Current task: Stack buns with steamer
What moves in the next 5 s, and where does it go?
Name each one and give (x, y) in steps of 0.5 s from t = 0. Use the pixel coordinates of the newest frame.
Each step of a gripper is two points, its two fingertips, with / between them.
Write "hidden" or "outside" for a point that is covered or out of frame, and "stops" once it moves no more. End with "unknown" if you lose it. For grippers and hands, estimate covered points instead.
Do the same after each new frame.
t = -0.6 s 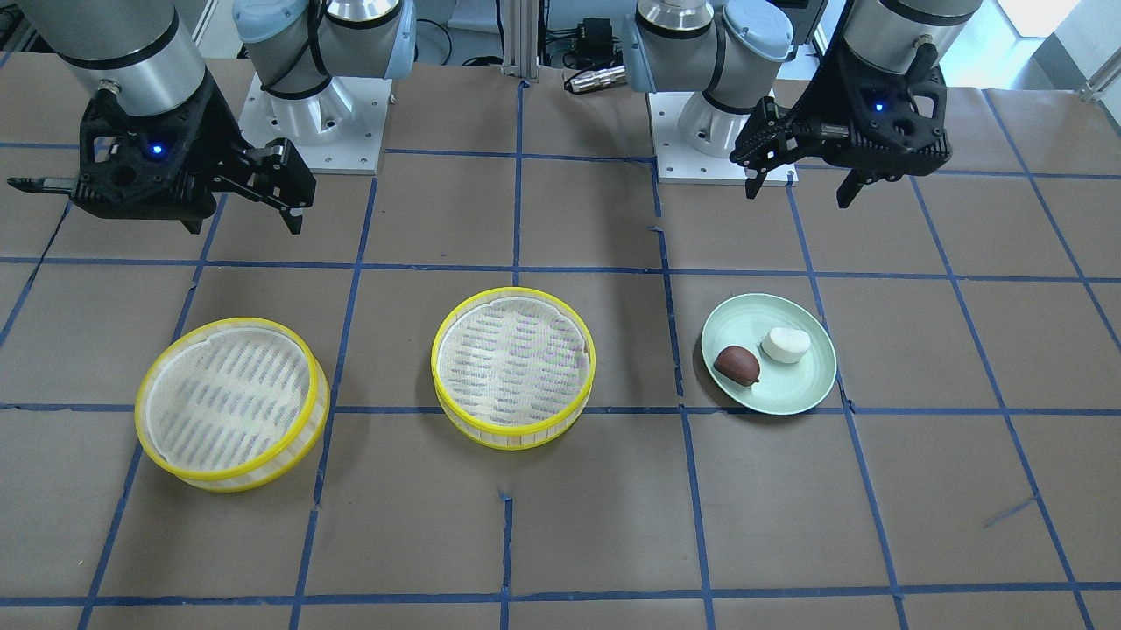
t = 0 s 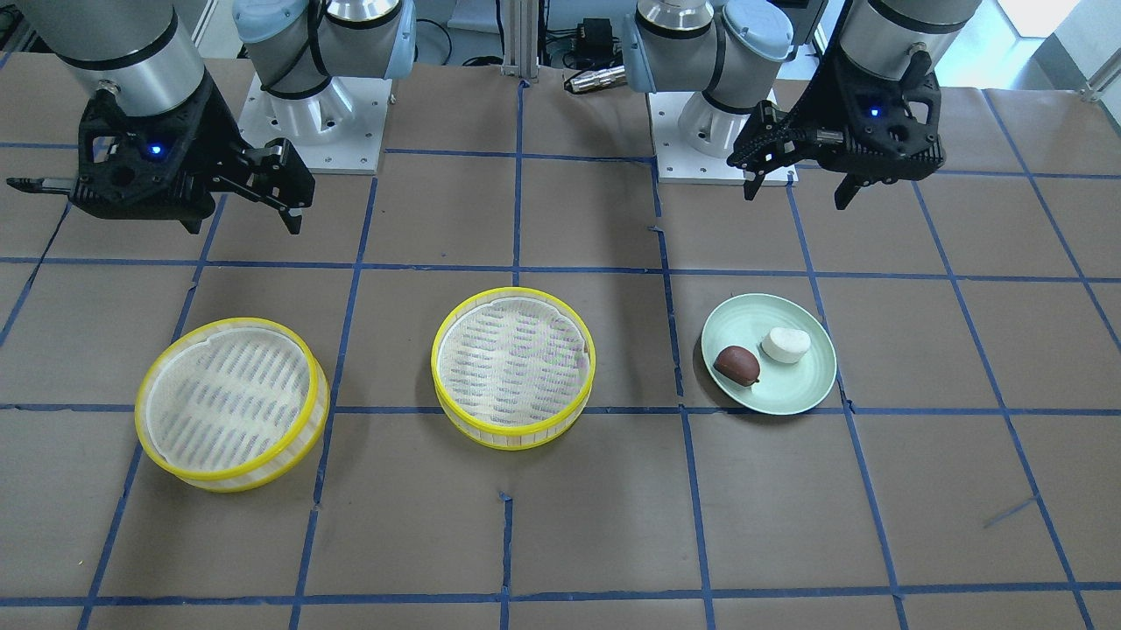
yellow-rimmed steamer basket: (231, 403) (231, 403) (232, 403) (234, 403) (236, 403) (233, 386) (229, 369) (236, 356) (305, 362) (381, 365) (468, 354)
white bun: (786, 345) (786, 345) (786, 345) hidden hidden hidden hidden (585, 337) (526, 355) (475, 371) hidden
robot's left gripper: (834, 202)/(752, 194) (814, 258)/(740, 249) (813, 326)/(745, 320) (827, 336)/(765, 335) (808, 339)/(761, 338) (807, 336)/(801, 336) (748, 327)/(743, 328) (571, 326)/(565, 327) (544, 338)/(495, 345) (653, 370)/(587, 370) (778, 368)/(716, 360)
robot's right gripper: (291, 229)/(200, 228) (197, 242)/(108, 242) (132, 330)/(50, 334) (180, 385)/(112, 390) (175, 396)/(152, 398) (155, 398)/(148, 398) (134, 369)/(127, 370) (143, 362)/(136, 363) (190, 364)/(183, 365) (297, 359)/(290, 359) (400, 339)/(393, 339)

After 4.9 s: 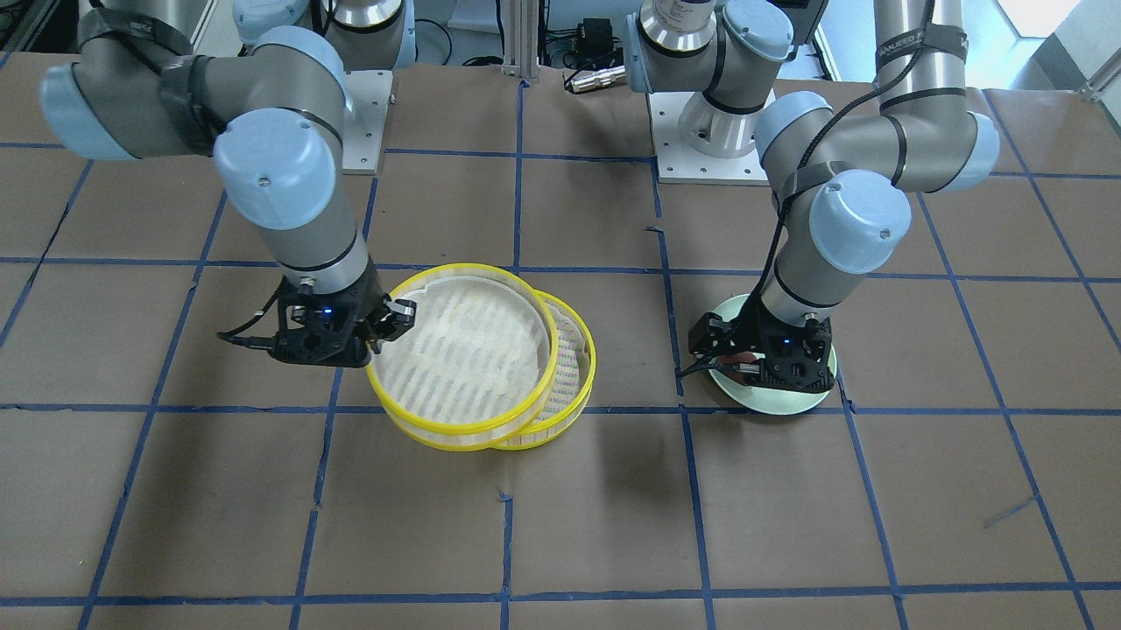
yellow-rimmed steamer basket: (462, 355) (481, 351) (499, 347) (515, 343) stops
brown bun: (737, 364) (737, 364) (737, 364) (733, 361) (703, 341) (655, 336) (583, 351) (558, 354) stops
robot's left gripper: (759, 371)/(694, 364) (780, 368)/(724, 362) (765, 373)/(726, 368) (753, 366)/(750, 365) (736, 334)/(733, 334) (671, 327)/(668, 327) (576, 327)/(570, 327) (567, 338)/(530, 340) (705, 321)/(629, 318) (784, 282)/(705, 284) (810, 259)/(728, 261)
robot's right gripper: (373, 345)/(367, 345) (423, 335)/(417, 335) (429, 332)/(422, 332) (432, 334)/(426, 334) (433, 335)/(426, 335) (446, 337)/(403, 334) (393, 283)/(315, 273) (334, 221)/(248, 207) (335, 217)/(249, 209) (335, 218)/(249, 211) (332, 229)/(243, 222)

